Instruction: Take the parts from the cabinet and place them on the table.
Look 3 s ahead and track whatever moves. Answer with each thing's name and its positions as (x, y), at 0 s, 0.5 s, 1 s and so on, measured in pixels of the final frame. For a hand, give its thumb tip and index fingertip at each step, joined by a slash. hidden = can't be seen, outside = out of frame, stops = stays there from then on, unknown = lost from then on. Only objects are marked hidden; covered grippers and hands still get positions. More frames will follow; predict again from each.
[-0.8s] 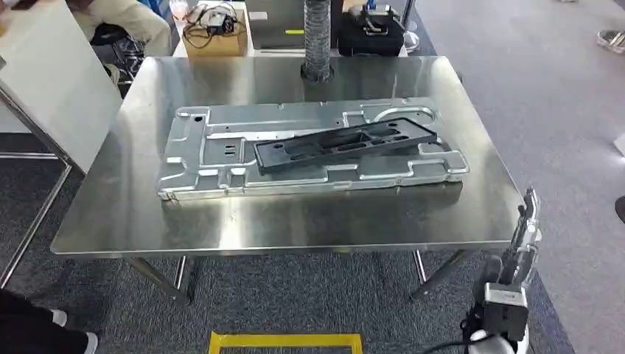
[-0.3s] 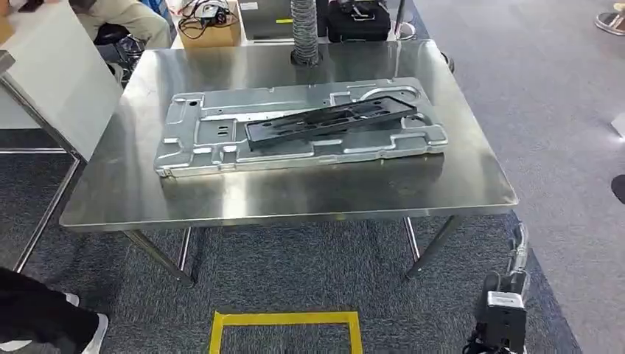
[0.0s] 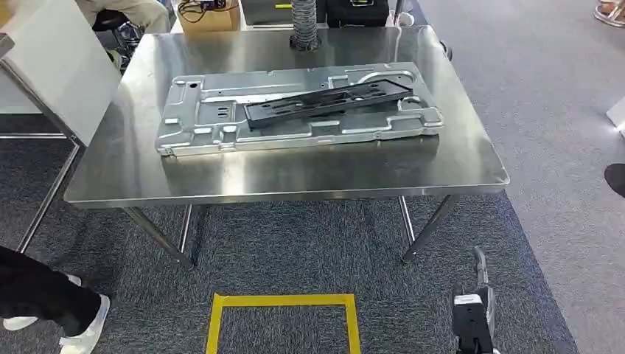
human hand: outside outside outside outside (8, 147)/(4, 173) (18, 139)/(12, 164) (18, 140)/(13, 165)

